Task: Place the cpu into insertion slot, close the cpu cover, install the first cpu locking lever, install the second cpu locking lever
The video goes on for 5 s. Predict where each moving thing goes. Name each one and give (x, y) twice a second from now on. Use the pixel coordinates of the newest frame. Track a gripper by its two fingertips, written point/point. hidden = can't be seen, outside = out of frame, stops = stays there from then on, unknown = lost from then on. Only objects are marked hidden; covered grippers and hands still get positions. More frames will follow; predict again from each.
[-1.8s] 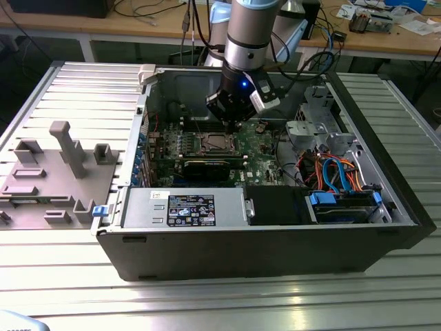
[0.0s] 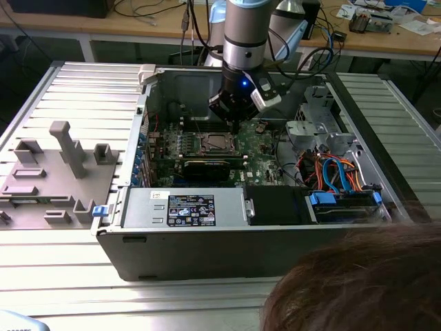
gripper: (234, 132)/(234, 132) (233, 132)/(233, 132) (232, 132)/(232, 132) (230, 132)/(229, 132) (228, 132)/(228, 132) (224, 131)/(224, 131) (221, 131)/(220, 131) stops

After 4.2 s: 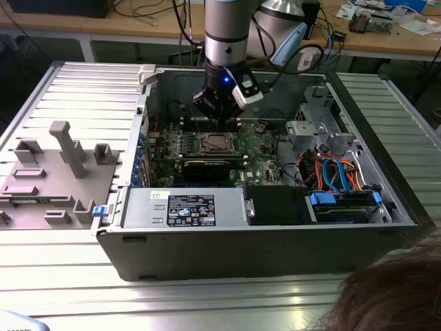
gripper: (220, 130)/(220, 130) (221, 129)/(220, 129) (220, 128)/(220, 128) (220, 128)/(220, 128) (217, 128)/(217, 128) (213, 128)/(212, 128) (206, 128)/(206, 128) (196, 127)/(196, 127) (191, 126)/(190, 126) (188, 124)/(188, 124) (188, 122)/(187, 122)

